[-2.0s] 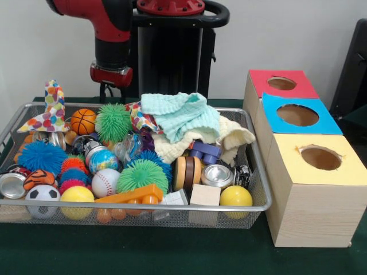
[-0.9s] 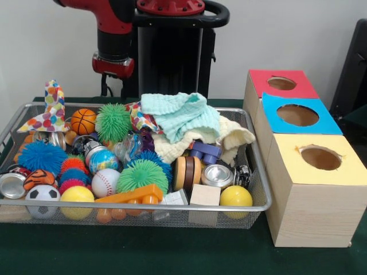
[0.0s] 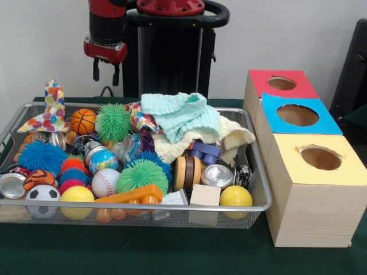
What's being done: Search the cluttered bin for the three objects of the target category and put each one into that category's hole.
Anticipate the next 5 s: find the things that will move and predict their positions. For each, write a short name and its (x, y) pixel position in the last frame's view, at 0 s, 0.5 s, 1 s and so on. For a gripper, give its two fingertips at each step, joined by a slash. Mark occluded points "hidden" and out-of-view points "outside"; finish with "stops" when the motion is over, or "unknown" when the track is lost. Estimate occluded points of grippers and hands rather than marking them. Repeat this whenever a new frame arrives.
gripper: (112, 84)/(97, 80) (116, 74)/(101, 71) (124, 80)/(108, 76) (137, 85)/(122, 82) (146, 94)/(131, 92) (150, 98)/(136, 95) (148, 99)/(134, 96) (143, 93)/(128, 90) (143, 90)/(128, 87) (144, 100)/(129, 97) (154, 93)/(138, 90)

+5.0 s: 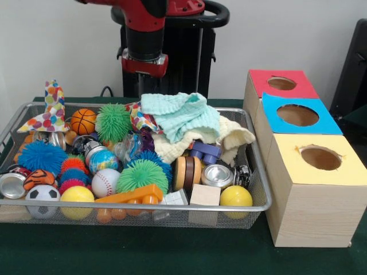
crushed clear plastic bottle: (128, 148) (128, 148) (128, 148) (128, 148) (128, 148) (130, 150) (133, 152) (136, 151) (140, 147) (140, 147) (140, 152)
gripper: (154, 93)/(138, 90) (145, 75)/(129, 71) (130, 75)/(112, 70) (115, 91)/(97, 85) (112, 125)/(93, 119) (122, 140)/(103, 134) (123, 145)/(105, 139) (127, 149)/(109, 144) (139, 138)/(121, 132) (149, 143)/(130, 138) (149, 160)/(130, 154)

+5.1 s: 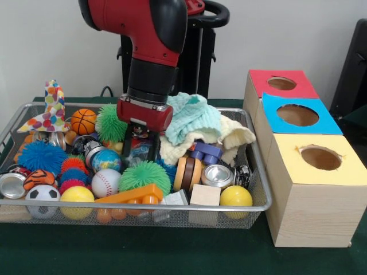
crushed clear plastic bottle: (140, 152) (132, 152) (128, 152) (128, 152) (130, 152) (132, 151) (138, 149) (143, 147) (137, 134) (132, 131) (132, 131)
polka-dot cloth: (146, 123) (144, 123) (144, 123) (144, 123) (144, 123) (145, 123) (146, 122) (147, 120) (149, 115) (152, 109) (154, 105)
mint green cloth: (189, 116) (187, 117) (186, 116) (186, 116) (186, 116) (186, 116) (187, 116) (190, 117) (192, 115) (196, 110) (196, 109)
gripper: (143, 161)/(125, 155) (135, 161)/(117, 155) (131, 162)/(114, 156) (132, 162)/(116, 156) (127, 160)/(118, 157) (126, 160)/(119, 157) (129, 149)/(128, 148) (133, 137)/(133, 137) (151, 123)/(151, 123) (166, 105)/(166, 105) (165, 94)/(165, 94)

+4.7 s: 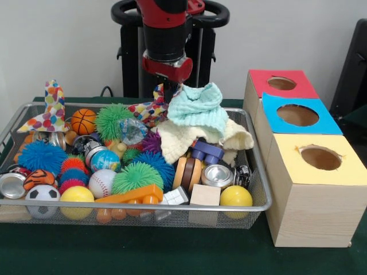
polka-dot cloth: (154, 107) (155, 103) (151, 102) (152, 97) (156, 95) stops
gripper: (169, 100)/(169, 100) (157, 94)/(157, 94) (139, 94)/(139, 94) (134, 90)/(134, 90) (123, 86)/(123, 86) (114, 95)/(114, 95) (106, 111)/(106, 111) (119, 109)/(119, 109) (118, 107)/(115, 106) (118, 111)/(106, 103) (114, 113)/(104, 105)

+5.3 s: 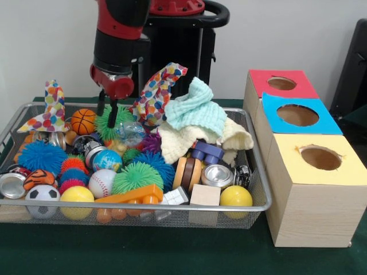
crushed clear plastic bottle: (131, 133) (126, 143) (128, 143) (129, 142) (128, 144) (127, 147) hidden hidden hidden hidden (127, 148)
globe ball: (107, 163) (108, 167) (114, 170) (114, 170) (112, 168) (109, 167) hidden hidden hidden hidden (108, 167)
gripper: (107, 124)/(98, 115) (102, 152)/(95, 142) (112, 159)/(105, 147) (114, 159)/(107, 146) (107, 161)/(101, 147) (85, 180)/(79, 164) (99, 203)/(92, 185) (104, 203)/(97, 185) (113, 199)/(104, 179) (97, 197)/(88, 178) (72, 205)/(62, 187)

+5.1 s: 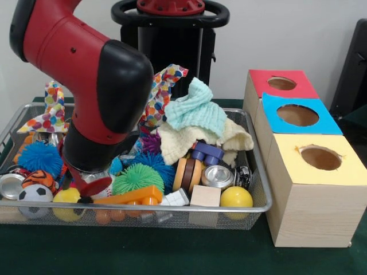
gripper: (72, 205)/(62, 187) (65, 199)/(56, 181) (51, 180)/(43, 161) (56, 162)/(46, 144) (106, 165)/(92, 147) (117, 162)/(104, 145) (119, 130)/(108, 114) (138, 122)/(127, 108) (139, 155)/(127, 142) (137, 138)/(126, 125) (146, 110)/(135, 98)

